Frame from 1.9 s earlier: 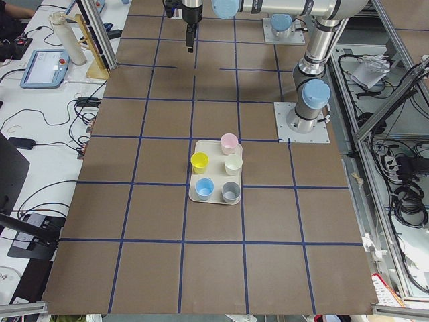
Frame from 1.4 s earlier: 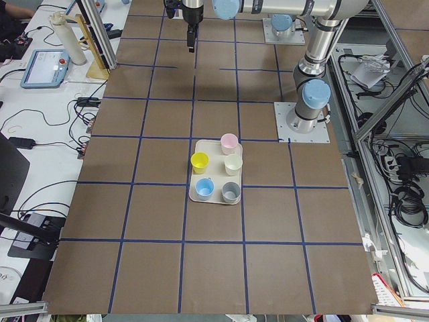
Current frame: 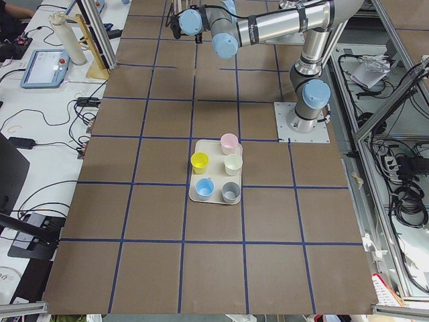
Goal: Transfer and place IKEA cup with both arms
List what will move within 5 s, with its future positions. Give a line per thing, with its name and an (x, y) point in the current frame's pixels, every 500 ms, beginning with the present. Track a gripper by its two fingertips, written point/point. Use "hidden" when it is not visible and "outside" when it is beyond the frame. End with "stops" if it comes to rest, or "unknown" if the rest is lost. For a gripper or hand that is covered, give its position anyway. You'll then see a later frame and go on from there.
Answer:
light blue cup: hidden hidden hidden hidden hidden hidden hidden hidden hidden (198, 28) (198, 68)
robot's left gripper: (200, 34)/(196, 13) (199, 16)/outside (202, 9)/outside (207, 3)/outside (206, 2)/outside outside outside outside (200, 8)/(200, 8) (199, 44)/(199, 44) (199, 82)/(199, 81)

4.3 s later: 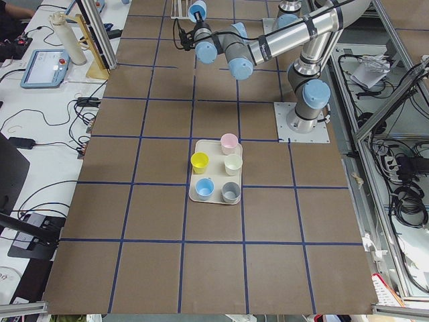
light blue cup: (198, 11) (198, 51) (198, 92) (198, 117) (199, 127) (200, 136) (201, 141) (204, 141) stops
robot's left gripper: (199, 27)/(199, 26) (200, 68)/(200, 68) (197, 99)/(197, 98) (195, 132)/(195, 131) (195, 139)/(195, 139) (196, 144)/(196, 143) (199, 146)/(199, 145) (201, 146)/(201, 145) (196, 151)/(201, 139) (188, 133)/(193, 116) (184, 83)/(187, 67)

